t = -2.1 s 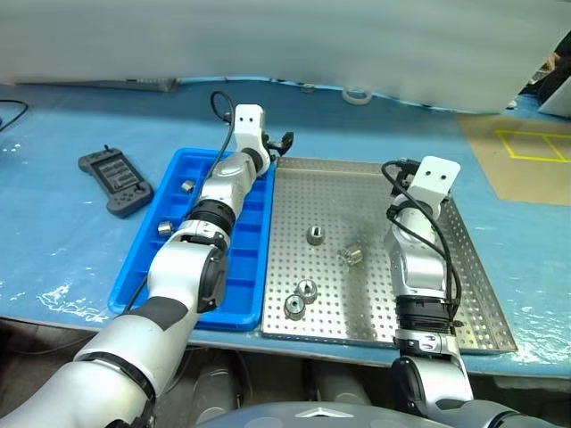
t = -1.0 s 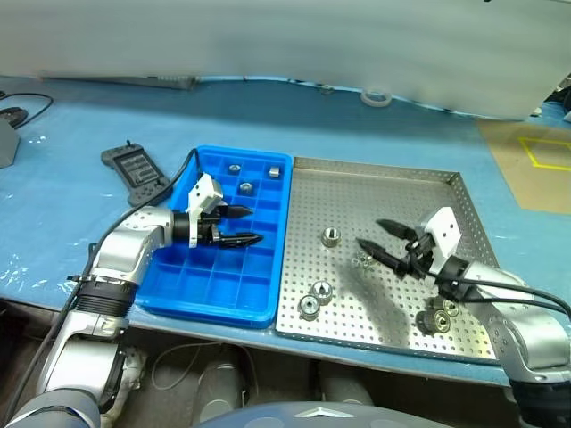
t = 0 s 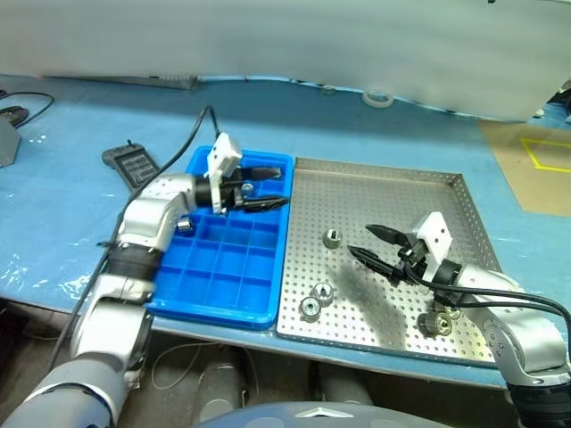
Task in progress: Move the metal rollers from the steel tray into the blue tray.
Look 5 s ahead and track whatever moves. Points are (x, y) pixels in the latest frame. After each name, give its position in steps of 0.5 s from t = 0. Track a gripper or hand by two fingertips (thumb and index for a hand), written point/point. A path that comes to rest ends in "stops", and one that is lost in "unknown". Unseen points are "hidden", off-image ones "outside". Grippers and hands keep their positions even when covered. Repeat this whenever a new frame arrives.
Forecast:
metal roller: (333, 238) (329, 238) (327, 236) (322, 233) (322, 224) (327, 190) (251, 190) (196, 213) (169, 238) (178, 235) (197, 235)
metal roller: (370, 259) (365, 258) (363, 256) (356, 254) (354, 253) (360, 256) (370, 260) (385, 267) stops
metal roller: (185, 225) (179, 227) (178, 228) (171, 231) (168, 232) (172, 230) (185, 219) (213, 185) hidden (414, 321) (428, 333)
metal roller: (449, 309) (444, 305) (440, 302) (435, 297) (433, 296) (439, 302) (444, 306) hidden hidden hidden hidden
metal roller: (439, 324) (436, 321) (433, 317) (427, 312) (425, 311) (432, 317) (438, 325) (445, 340) (445, 342) (447, 345) (447, 346)
blue compartment tray: (222, 234) (217, 235) (214, 235) (208, 236) (205, 237) (209, 236) (221, 234) (241, 229) (242, 230) (243, 230) (237, 230)
left gripper: (280, 172)/(289, 201) (331, 210)/(334, 240) (334, 223)/(337, 252) (329, 230)/(333, 250) (329, 220)/(331, 236) (334, 183)/(339, 203) (260, 181)/(267, 200) (204, 205)/(216, 220) (175, 229)/(188, 244) (184, 227)/(197, 240) (195, 220)/(210, 233)
right gripper: (348, 247)/(366, 226) (360, 237)/(382, 218) (364, 243)/(388, 226) (362, 245)/(388, 228) (356, 236)/(381, 218) (341, 232)/(364, 212) (315, 226)/(332, 203) (295, 230)/(305, 205) (294, 234)/(303, 209) stops
human hand: outside outside outside outside outside (56, 247)/(59, 233) (180, 210)/(189, 207) (217, 177)/(219, 169) (219, 117)/(238, 112) outside outside

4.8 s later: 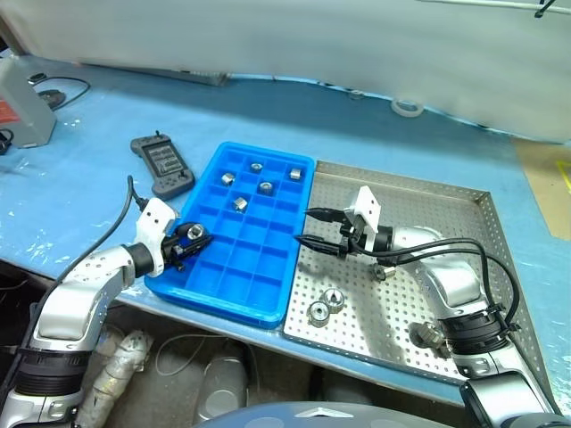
metal roller: (195, 233) (198, 239) (199, 243) (191, 247) (173, 259) (155, 274) (136, 290) (128, 297) (125, 300) (126, 298) (161, 272)
metal roller: (385, 271) (381, 270) (379, 269) (371, 266) (354, 259) (339, 253) (323, 246) (316, 243) (314, 241) (310, 218) (269, 181)
metal roller: (429, 333) (426, 333) (423, 331) (416, 327) (403, 313) (391, 301) (375, 289) (368, 284) (365, 282) (367, 283) (398, 302)
metal roller: hidden hidden hidden (442, 315) (420, 301) (405, 288) (392, 273) (385, 267) (382, 265) (380, 268) (417, 288)
metal roller: (449, 347) (445, 346) (443, 344) (439, 336) (425, 319) (412, 305) (397, 290) (389, 284) (386, 282) (388, 283) (419, 306)
blue compartment tray: (241, 230) (231, 229) (224, 229) (217, 232) (195, 240) (175, 249) (155, 260) (145, 265) (142, 266) (143, 265) (180, 246)
left gripper: (202, 225)/(213, 237) (185, 212)/(205, 226) (191, 193)/(214, 209) (255, 187)/(267, 208) (326, 214)/(333, 240) (344, 228)/(350, 256) (335, 230)/(338, 259) (325, 230)/(327, 257) (322, 236)/(325, 257) (320, 214)/(324, 230) (282, 175)/(289, 190)
right gripper: (295, 237)/(305, 212) (294, 238)/(304, 213) (295, 235)/(308, 211) (329, 232)/(347, 211) (374, 251)/(399, 233) (398, 265)/(428, 249) (399, 268)/(430, 253) (394, 269)/(425, 253) (388, 269)/(418, 254) (373, 251)/(401, 234) (326, 226)/(342, 200)

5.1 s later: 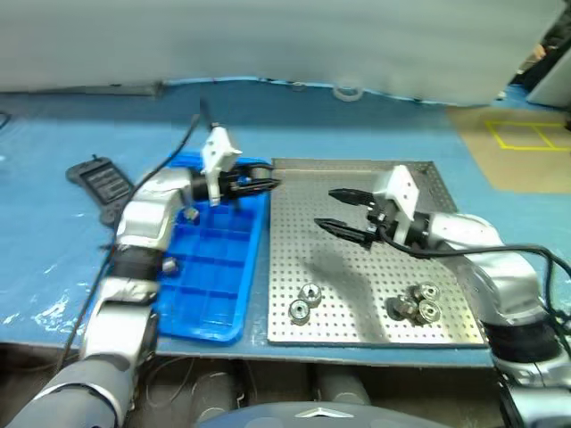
metal roller: (170, 266) (217, 242) (210, 241) (206, 242) (204, 243) hidden hidden (133, 290) (128, 297) hidden hidden
metal roller: (260, 173) (185, 197) (195, 199) (197, 215) (194, 215) hidden (131, 248) (112, 263) (104, 270) hidden hidden
metal roller: (405, 307) (437, 344) (431, 338) (431, 336) (423, 328) (403, 311) (386, 298) (372, 287) (375, 288) (392, 303) (410, 317)
metal roller: (426, 292) hidden hidden hidden hidden (426, 297) (406, 282) (391, 271) (393, 272) (415, 290) (437, 308)
metal roller: (427, 311) hidden (450, 352) (451, 350) (443, 338) (425, 317) (407, 301) (393, 289) (396, 290) (414, 309) (433, 327)
blue compartment tray: (189, 242) (241, 230) (234, 228) (230, 228) (218, 232) (192, 240) (167, 249) (150, 260) (151, 262) (169, 254) (186, 245)
left gripper: (272, 167)/(280, 182) (194, 187)/(208, 197) (201, 188)/(217, 198) (216, 186)/(238, 204) (265, 187)/(277, 213) (314, 227)/(309, 257) (347, 219)/(341, 250) (345, 200)/(351, 228) (312, 209)/(323, 232) (312, 211)/(326, 235) (312, 212)/(330, 237)
right gripper: (315, 220)/(328, 193) (282, 227)/(285, 199) (282, 237)/(286, 209) (287, 233)/(294, 205) (318, 233)/(332, 209) (360, 248)/(383, 228) (389, 264)/(418, 248) (417, 269)/(449, 255) (421, 270)/(449, 253) (422, 274)/(448, 258) (424, 278)/(447, 263)

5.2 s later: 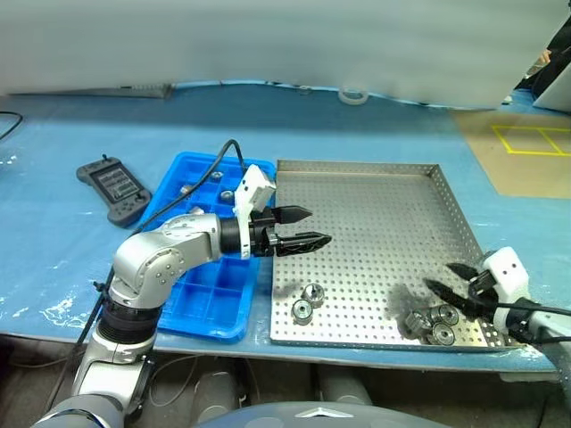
metal roller: (417, 323) (416, 324) (414, 322) (412, 320) (413, 322) (411, 325) (413, 327) (411, 298) (393, 218) (372, 139) (377, 132)
metal roller: (445, 316) (444, 315) (440, 314) (438, 311) (441, 314) (438, 315) (436, 314) hidden hidden (377, 164) (379, 160)
left gripper: (312, 213)/(331, 238) (300, 220)/(317, 246) (285, 229)/(297, 256) (277, 232)/(287, 259) (277, 233)/(288, 259) (277, 234)/(288, 260) (278, 234)/(289, 260) (278, 231)/(289, 257) (312, 191)/(329, 211) (359, 139)/(383, 153) (365, 141)/(388, 152)
right gripper: (425, 280)/(447, 265) (425, 299)/(443, 279) (420, 337)/(431, 308) (414, 341)/(422, 311) (408, 326)/(419, 299) (406, 338)/(416, 309) (404, 334)/(410, 314) (402, 301)/(406, 289) (390, 217)/(392, 209) (377, 133)/(378, 128) (383, 124)/(386, 119)

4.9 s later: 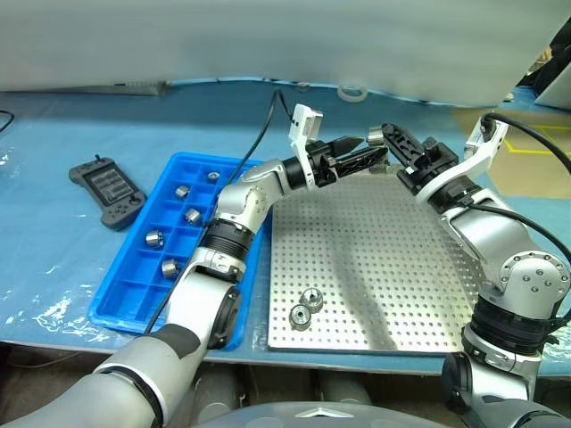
metal roller: (377, 136) (377, 116) (377, 116) (374, 119) (371, 122) (363, 151) (354, 180) (356, 177) (362, 173) (357, 191) (343, 212)
metal roller: (379, 163) (378, 145) (379, 144) (376, 146) (373, 148) (361, 153) (350, 158) (351, 155) (355, 149) (352, 165) (339, 185)
metal roller: hidden (377, 129) (378, 129) (376, 131) (374, 134) (356, 156) (339, 177) (340, 174) (344, 168) (338, 184) (324, 203)
left gripper: (364, 140)/(388, 150) (368, 147)/(387, 160) (371, 144)/(394, 157) (370, 142)/(393, 154) (368, 140)/(393, 152) (362, 145)/(379, 153) (356, 149)/(367, 155) (357, 144)/(367, 150) (362, 137)/(371, 142) (360, 155)/(368, 162) (349, 177)/(356, 190)
right gripper: (383, 128)/(385, 124) (383, 107)/(386, 102) (381, 107)/(385, 102) (378, 111)/(382, 106) (376, 115)/(379, 110) (376, 132)/(379, 127) (372, 155)/(377, 151) (361, 187)/(369, 184) (353, 198)/(365, 191) (349, 227)/(371, 206) (355, 242)/(377, 213)

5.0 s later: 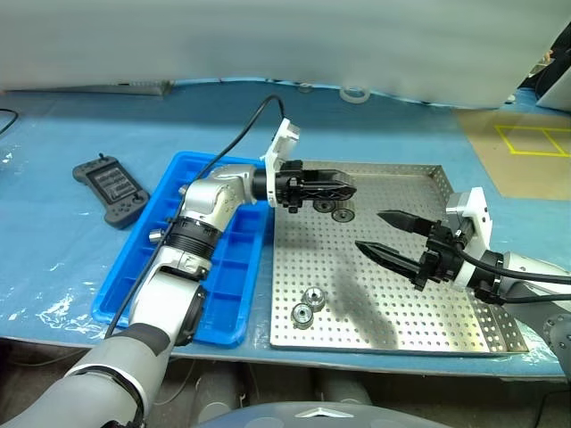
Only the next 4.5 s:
metal roller: (343, 212) (350, 218) (359, 225) (364, 228) (368, 227) (377, 229) (382, 230) (395, 245) (386, 232) (390, 229)
metal roller: (339, 185) (347, 191) (357, 198) (363, 200) (365, 199) (368, 200) (361, 199) (336, 174) (301, 157) (297, 162)
metal roller: (324, 203) (330, 208) (338, 214) (343, 217) (347, 217) (357, 221) (360, 221) (341, 194) (310, 176) (307, 180)
left gripper: (349, 177)/(356, 190) (357, 183)/(364, 196) (366, 189)/(375, 204) (371, 191)/(380, 206) (372, 190)/(382, 204) (373, 191)/(384, 205) (365, 190)/(377, 204) (340, 165)/(351, 176) (307, 149)/(316, 157) (304, 153)/(312, 160)
right gripper: (355, 242)/(377, 213) (349, 238)/(372, 208) (340, 233)/(365, 202) (339, 229)/(363, 203) (348, 231)/(368, 213) (359, 236)/(373, 216) (364, 238)/(373, 219) (380, 251)/(387, 234) (370, 236)/(379, 222) (377, 232)/(387, 221)

